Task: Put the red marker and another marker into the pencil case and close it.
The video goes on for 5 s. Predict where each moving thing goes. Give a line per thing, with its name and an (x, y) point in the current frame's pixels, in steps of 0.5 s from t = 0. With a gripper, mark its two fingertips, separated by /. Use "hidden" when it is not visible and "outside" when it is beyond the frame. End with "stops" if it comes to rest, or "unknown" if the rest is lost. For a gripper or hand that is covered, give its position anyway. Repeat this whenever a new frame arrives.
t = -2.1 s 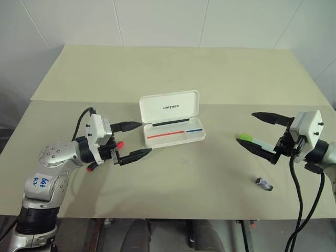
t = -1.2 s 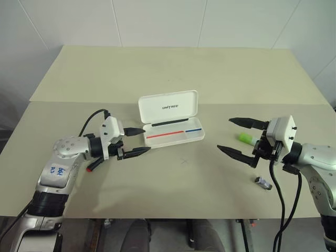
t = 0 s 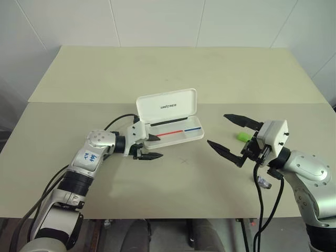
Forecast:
white pencil case: (170, 119) (175, 124) (181, 131) (185, 137) (186, 138) (183, 138) stops
black marker with red cap: hidden hidden hidden hidden hidden (107, 162) (108, 163) (109, 162) (111, 163) (114, 163) (120, 155)
small black eraser in purple sleeve: (262, 182) (263, 183) (264, 183) (264, 183) (263, 183) (260, 181) (259, 180) (260, 180) (258, 179) stops
left gripper: (161, 139)/(163, 155) (163, 145)/(165, 157) (166, 154)/(167, 160) (169, 160)/(169, 167) (168, 157)/(169, 175) (148, 145)/(154, 172) (108, 144)/(123, 167) (90, 152)/(107, 169) (106, 155)/(116, 166) (116, 160)/(119, 164) (123, 152)/(126, 157)
right gripper: (223, 115)/(207, 140) (228, 120)/(213, 146) (234, 128)/(221, 155) (237, 134)/(225, 161) (234, 133)/(221, 159) (224, 131)/(212, 157) (214, 127)/(204, 153) (209, 123)/(200, 151) (211, 125)/(203, 152) (214, 129)/(206, 157) (214, 131)/(207, 159)

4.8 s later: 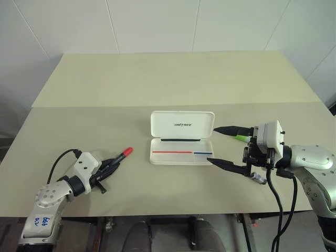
white pencil case: (183, 138) (181, 138) (181, 138) (181, 138) (181, 138) (180, 139) (179, 139) (176, 139) (176, 139) (176, 139) (173, 139)
black marker with red cap: (114, 162) (130, 145) (151, 143) (170, 150) (175, 144) (176, 147) (175, 147) (173, 145) (173, 145) (173, 145) (170, 145)
green highlighter: (250, 141) hidden (249, 139) (249, 139) (249, 139) (249, 139) (249, 138) (246, 137) (246, 137) (247, 138) (232, 132)
small black eraser in purple sleeve: (258, 178) (256, 176) (257, 177) (257, 177) (257, 177) (257, 177) (256, 177) (254, 174) (254, 175) (254, 175) (251, 173)
left gripper: (117, 159)/(120, 163) (131, 141)/(135, 147) (154, 139)/(156, 146) (173, 146)/(174, 153) (177, 141)/(178, 148) (180, 137)/(181, 156) (178, 133)/(182, 158) (176, 128)/(183, 155) (174, 124)/(180, 153) (171, 123)/(177, 152) (143, 136)/(147, 164)
right gripper: (213, 130)/(206, 158) (216, 133)/(209, 161) (223, 134)/(214, 161) (227, 133)/(215, 160) (229, 132)/(216, 159) (229, 131)/(215, 158) (246, 129)/(233, 152) (257, 123)/(246, 141) (247, 129)/(239, 144) (250, 134)/(244, 142) (233, 128)/(229, 137)

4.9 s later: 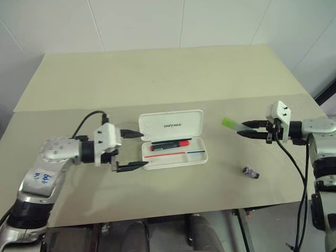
green highlighter: (240, 128) (200, 149) (176, 157) (165, 159) (163, 160) (164, 160) (166, 160) (169, 160) (167, 160) stops
small black eraser in purple sleeve: (251, 173) (253, 174) hidden hidden hidden hidden hidden (256, 175) (254, 174) (251, 172) (245, 166)
left gripper: (144, 135)/(149, 162) (136, 142)/(140, 170) (134, 145)/(138, 173) (135, 145)/(139, 173) (136, 144)/(141, 172) (137, 143)/(142, 171) (148, 146)/(151, 175) (160, 149)/(163, 180) (163, 146)/(165, 177) (163, 143)/(165, 174) (163, 143)/(164, 173)
right gripper: (241, 123)/(237, 132) (201, 144)/(199, 156) (178, 152)/(177, 164) (166, 153)/(166, 164) (163, 154)/(164, 165) (154, 148)/(163, 169) (190, 150)/(191, 173) (237, 156)/(226, 177) (259, 166)/(245, 183) (258, 164)/(244, 179) (245, 157)/(235, 170)

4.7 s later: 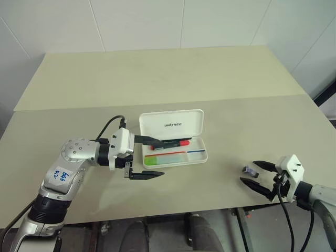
small black eraser in purple sleeve: (250, 172) (242, 161) (234, 151) (214, 150) (204, 151) (199, 154) (196, 155) stops
left gripper: (164, 143)/(165, 173) (162, 143)/(163, 173) (160, 142)/(162, 172) (159, 143)/(161, 172) (159, 142)/(161, 172) (158, 141)/(161, 171) (156, 141)/(158, 168) (145, 141)/(147, 154) (130, 135)/(131, 137) (123, 128)/(124, 130) (140, 126)/(140, 128)
right gripper: (253, 162)/(240, 177) (240, 154)/(232, 165) (227, 146)/(224, 153) (207, 146)/(205, 153) (198, 145)/(197, 156) (193, 143)/(193, 161) (195, 138)/(195, 162) (214, 132)/(210, 159) (217, 129)/(211, 156) (215, 127)/(209, 154) (216, 123)/(207, 150)

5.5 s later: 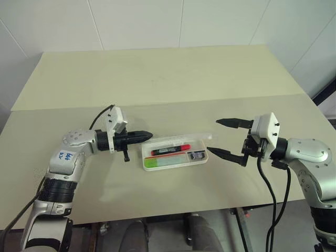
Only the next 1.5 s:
left gripper: (153, 134)/(153, 136) (166, 151)/(166, 153) (170, 152)/(170, 154) (161, 143)/(161, 144)

